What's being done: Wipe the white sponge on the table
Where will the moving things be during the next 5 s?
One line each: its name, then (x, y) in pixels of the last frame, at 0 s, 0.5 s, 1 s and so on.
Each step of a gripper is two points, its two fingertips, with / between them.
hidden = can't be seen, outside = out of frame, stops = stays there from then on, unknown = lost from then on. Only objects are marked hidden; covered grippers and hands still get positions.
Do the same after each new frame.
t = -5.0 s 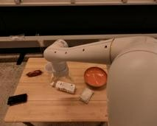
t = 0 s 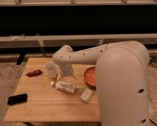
robot's right gripper: (59, 81)/(75, 78) (60, 81)/(76, 78) (61, 81)/(77, 78) (62, 81)/(78, 78) (62, 81)/(78, 78) (62, 80)/(78, 78) (65, 80)/(80, 78) (72, 84)/(88, 84) (75, 89)/(92, 91) (76, 93)/(92, 96) (77, 96)/(91, 98)

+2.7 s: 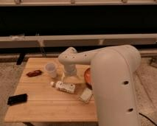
robot's right gripper: (63, 80)/(78, 78) (67, 81)/(83, 80) (72, 86)/(88, 87) (75, 91)/(92, 94) (75, 95)/(92, 97) (78, 96)/(88, 97) (82, 95)/(83, 96) (82, 95)/(83, 95) stops

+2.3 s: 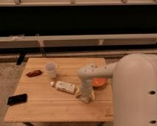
white sponge: (86, 96) (85, 96) (85, 96) (84, 95) (84, 95) (84, 95) (83, 95) (83, 95) (82, 95) stops
robot's right gripper: (77, 96)/(91, 98) (81, 95)/(85, 96) (82, 95)/(83, 95) (82, 95)/(83, 95) (81, 95)/(82, 95) (81, 94)/(82, 94) (82, 93)/(83, 93) (83, 94)/(84, 94) (83, 93)/(84, 93) stops

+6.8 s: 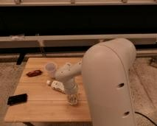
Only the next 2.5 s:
white sponge: (73, 99) (76, 102) (86, 100) (83, 96) (77, 93) (72, 97)
robot's right gripper: (74, 98)/(75, 98) (77, 101)/(78, 101) (87, 100)/(88, 100) (86, 95)/(87, 95) (77, 92)/(78, 92) (74, 97)/(75, 97)

